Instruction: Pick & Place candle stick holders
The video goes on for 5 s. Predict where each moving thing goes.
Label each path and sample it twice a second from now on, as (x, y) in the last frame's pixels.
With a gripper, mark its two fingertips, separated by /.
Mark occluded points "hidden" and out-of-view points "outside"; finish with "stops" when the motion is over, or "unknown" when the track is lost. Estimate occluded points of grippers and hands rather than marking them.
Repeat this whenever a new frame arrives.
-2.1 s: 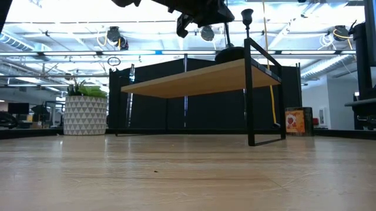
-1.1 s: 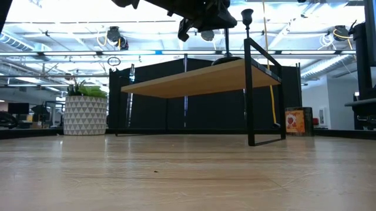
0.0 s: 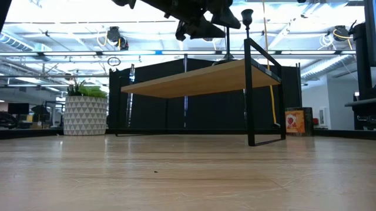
robot's left gripper: (225, 33)/(239, 24) (202, 36)/(215, 24) (180, 40)/(194, 22) (160, 51)/(174, 37) (137, 37)/(144, 18) (100, 18)/outside (77, 27)/outside (77, 26)/outside (77, 25)/outside (76, 24)/outside (76, 24)/outside

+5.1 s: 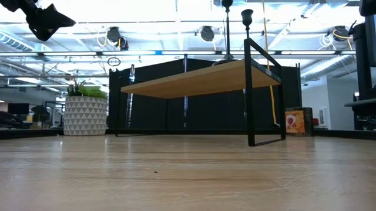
black candlestick holder: hidden hidden hidden hidden hidden (217, 21) (217, 28) (217, 35) stops
robot's left gripper: (76, 24)/outside (76, 24)/outside (76, 24)/outside (75, 24)/outside (77, 18)/outside (81, 3)/outside stops
robot's right gripper: outside outside outside outside outside (233, 7)/(233, 8) (227, 19)/(227, 20) (229, 27)/(229, 27) (228, 20)/(228, 21) (228, 16)/(228, 17) (231, 22)/(231, 22)

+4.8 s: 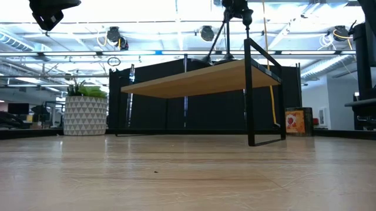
black candlestick holder: (248, 40) (248, 40) (248, 40) (252, 40) (256, 39) stops
black candlestick holder: (216, 37) (217, 37) (219, 38) (223, 38) (228, 38) (233, 38) stops
robot's right gripper: (229, 20)/(229, 21) (232, 20)/(232, 21) (232, 19)/(232, 20) (236, 10)/(236, 11) (244, 20)/(245, 21) (245, 17)/(245, 18) (244, 20)/(245, 21) (241, 18)/(242, 21) (234, 17)/(235, 21) (233, 5)/(234, 8) (265, 6)/(266, 8)

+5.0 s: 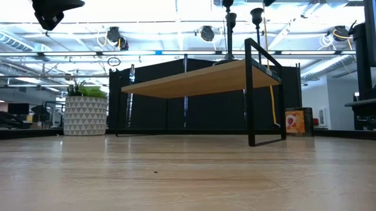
robot's left gripper: (85, 4)/outside (85, 4)/outside (85, 4)/outside outside outside (166, 38)/(176, 21) (188, 48)/(196, 35) (189, 52)/(196, 40) (200, 53)/(206, 42) (220, 59)/(224, 48) (224, 63)/(228, 53)
robot's right gripper: (265, 6)/(266, 8) (289, 28)/(289, 28) (279, 50)/(279, 50) (283, 54)/(283, 54) (291, 54)/(291, 54) (294, 56)/(294, 56) (301, 48)/(301, 48) (318, 35)/(318, 35) (313, 47)/(313, 47) stops

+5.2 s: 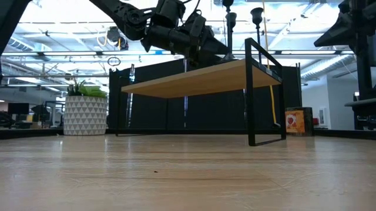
robot's left gripper: (226, 61)/(230, 52) (228, 66)/(232, 57) (231, 68)/(236, 59) (231, 68)/(236, 60) (231, 70)/(234, 63) (230, 70)/(234, 65) (231, 70)/(234, 67) (229, 71)/(231, 67) (226, 69)/(228, 65) (226, 69)/(229, 64) (229, 60)/(234, 54)

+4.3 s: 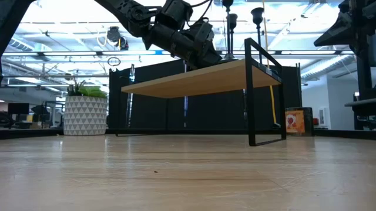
robot's left gripper: (225, 70)/(228, 66) (229, 62)/(233, 55) (231, 59)/(235, 54) (232, 64)/(236, 59) (233, 65)/(236, 61) (234, 66)/(235, 65) (232, 66)/(233, 65) (232, 65)/(233, 64) (233, 64)/(234, 63) (232, 66)/(232, 66) (226, 61)/(228, 60)

